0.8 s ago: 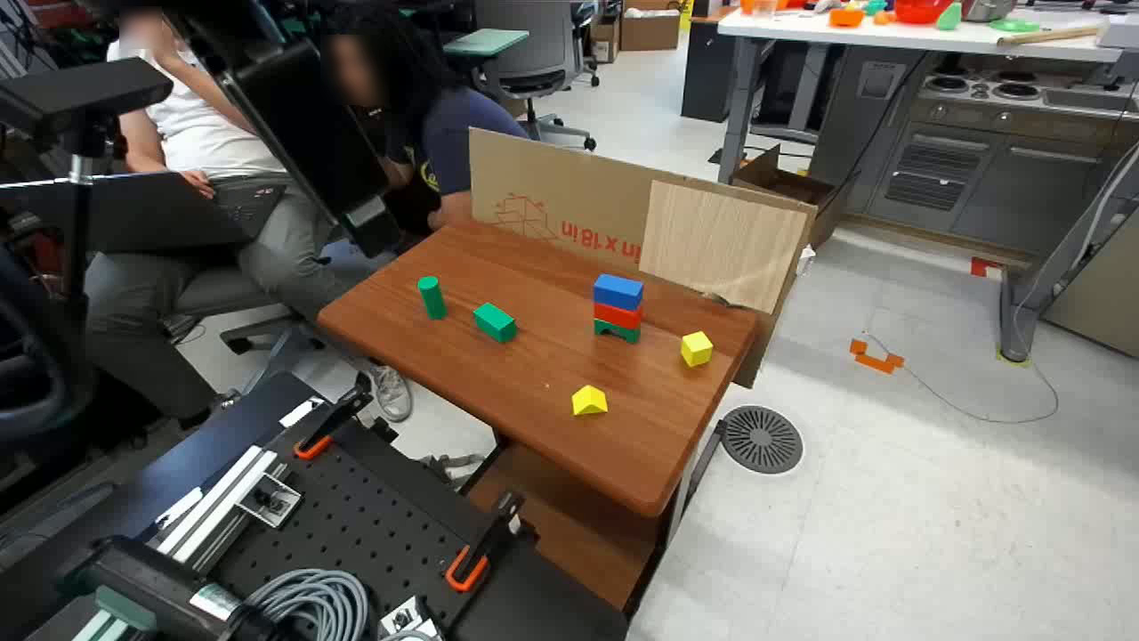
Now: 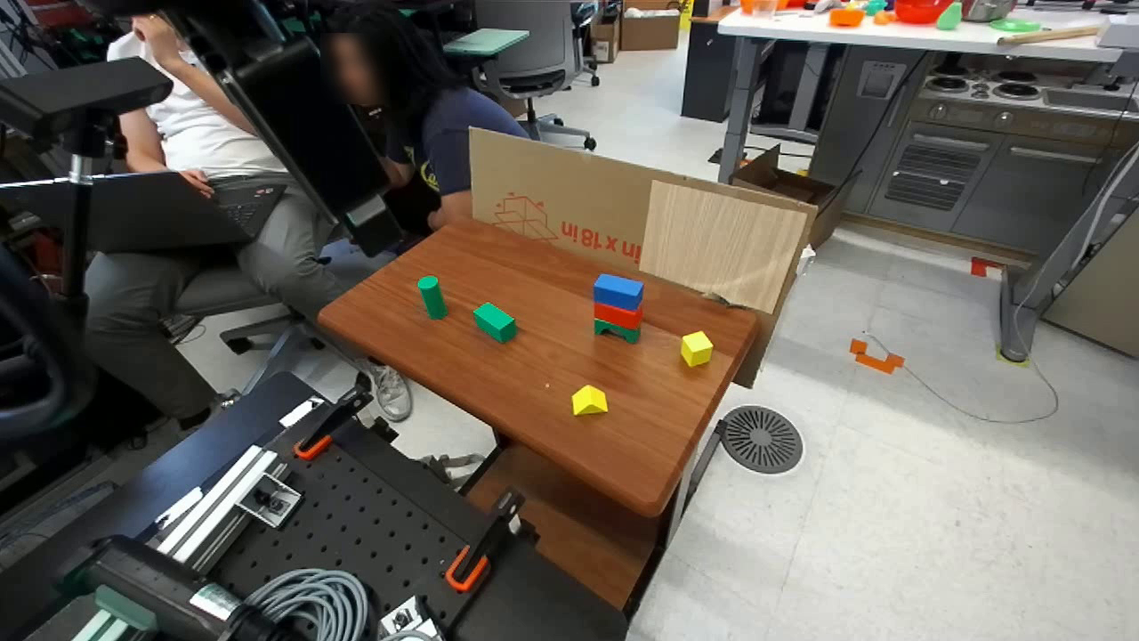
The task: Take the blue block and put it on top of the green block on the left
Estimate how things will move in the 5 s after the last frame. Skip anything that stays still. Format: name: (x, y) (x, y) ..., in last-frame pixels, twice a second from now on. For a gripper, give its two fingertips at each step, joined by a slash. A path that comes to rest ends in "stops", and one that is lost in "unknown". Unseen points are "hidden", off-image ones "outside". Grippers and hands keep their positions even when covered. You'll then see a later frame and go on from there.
blue block: (618, 292) (618, 292) (618, 292) (618, 292) (618, 292) (618, 292) (618, 292) (618, 292) (619, 292) (603, 291) (564, 290)
gripper: (384, 246)/(323, 176) (388, 241)/(331, 168) (457, 281)/(405, 211) (555, 317)/(503, 265) (602, 308)/(553, 267) (626, 285)/(572, 255) (642, 284)/(587, 258) (650, 290)/(595, 267) (649, 297)/(605, 282) (646, 292)/(607, 280) (618, 267)/(578, 254)

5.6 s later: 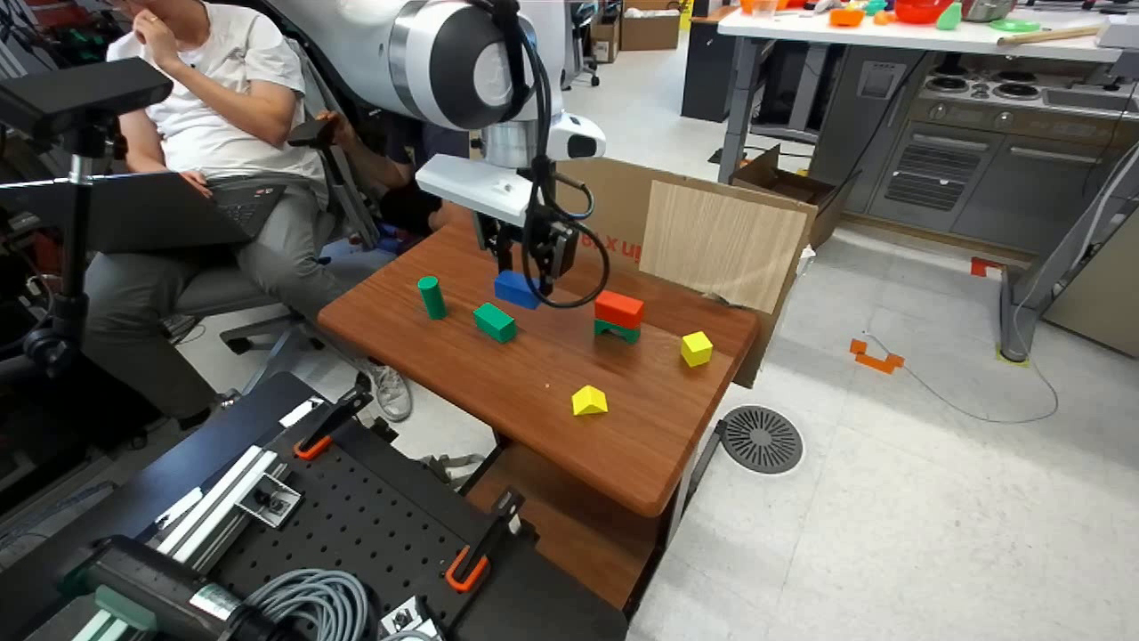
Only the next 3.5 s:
blue block: (518, 288) (497, 296) (490, 304) stops
gripper: (546, 293)/(509, 278) (515, 304)/(484, 287) (518, 308)/(489, 290) (513, 313)/(486, 294) (511, 314)/(485, 296) (516, 314)/(490, 298) (520, 314)/(487, 294) (531, 295)/(490, 270)

